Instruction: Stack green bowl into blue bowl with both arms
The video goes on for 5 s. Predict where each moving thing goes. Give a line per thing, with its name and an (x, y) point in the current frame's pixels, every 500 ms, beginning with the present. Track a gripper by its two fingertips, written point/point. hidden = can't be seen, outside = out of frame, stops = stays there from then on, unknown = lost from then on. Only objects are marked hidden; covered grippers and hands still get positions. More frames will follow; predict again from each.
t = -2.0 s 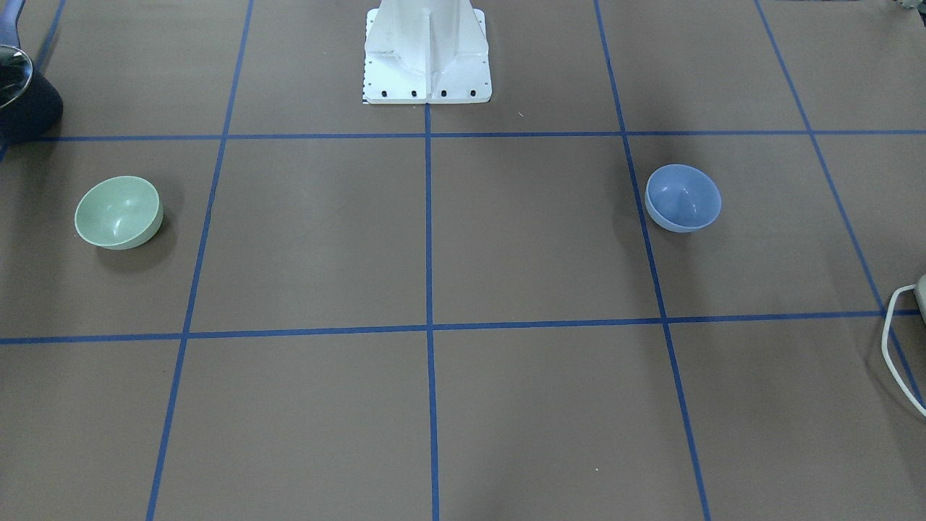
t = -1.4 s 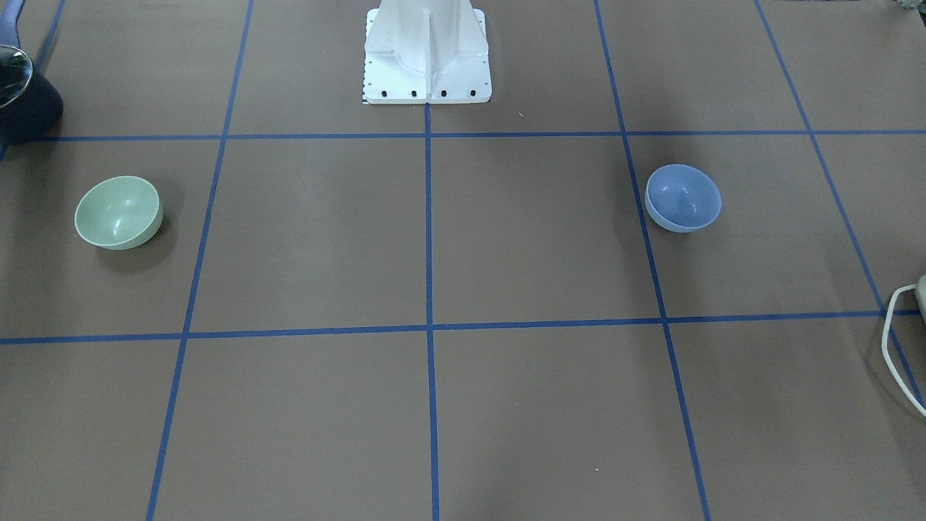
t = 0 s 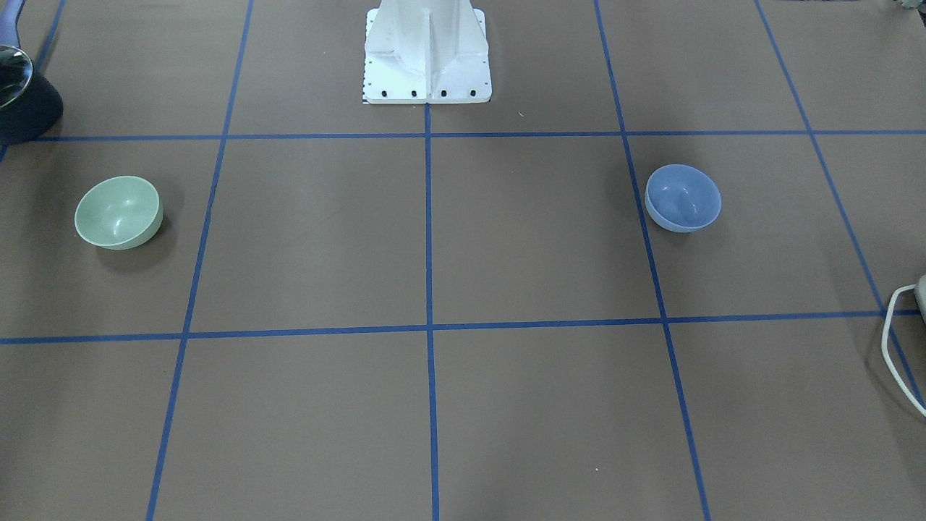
blue bowl: (683, 198) (683, 198) (683, 198) (683, 198) (676, 200) (643, 209) (564, 226) (491, 233) (445, 230) (434, 229) (430, 229)
robot's left gripper: outside outside/(883, 215) (840, 230)/(790, 225) (756, 230)/(710, 226) (716, 226)/(689, 221) (686, 219)/(684, 219) (620, 235)/(618, 235) (520, 240)/(518, 240) (480, 234)/(477, 234) (468, 233)/(466, 233) (466, 239)/(459, 239)
robot's right gripper: outside outside outside outside outside (1, 263)/outside (10, 264)/outside (16, 265)/outside stops

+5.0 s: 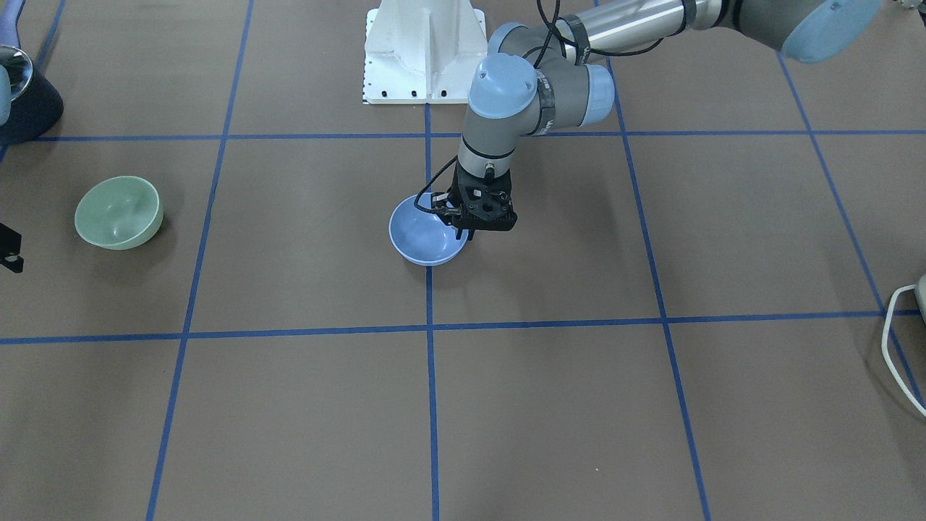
green bowl: (119, 213) (119, 213) (119, 213) (119, 213) (119, 213) (119, 213) (119, 213) (120, 212) (137, 213) (181, 217) (319, 218)
robot's left gripper: (466, 239)/(460, 238) (480, 239)/(442, 236) (550, 237)/(498, 232) (747, 254)/(689, 242) outside/(917, 234) outside outside stops
robot's right gripper: (19, 266)/outside (19, 267)/outside (19, 267)/outside (19, 256)/outside (25, 225)/outside (75, 210)/(15, 231) (92, 214)/(43, 231) (87, 221)/(68, 228) (93, 223)/(91, 224) (139, 225)/(136, 226) (274, 226)/(272, 226)

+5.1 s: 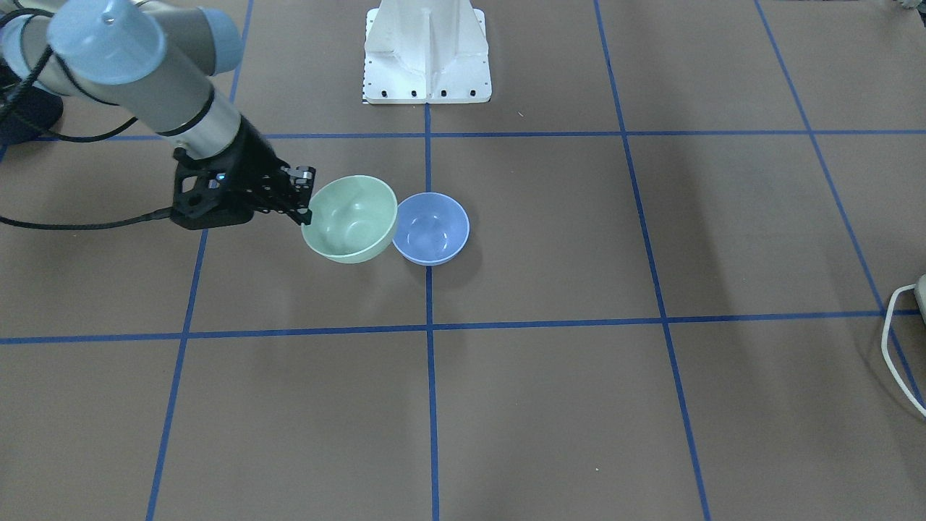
green bowl: (349, 219) (437, 220) stops
robot's right gripper: (306, 223)/(303, 223) (403, 218)/(400, 218) (401, 222)/(399, 222) (391, 222)/(389, 222) (394, 223)/(391, 222) (395, 224)/(393, 224) (388, 243)/(351, 243) (243, 300)/(178, 304) (8, 324)/outside outside outside

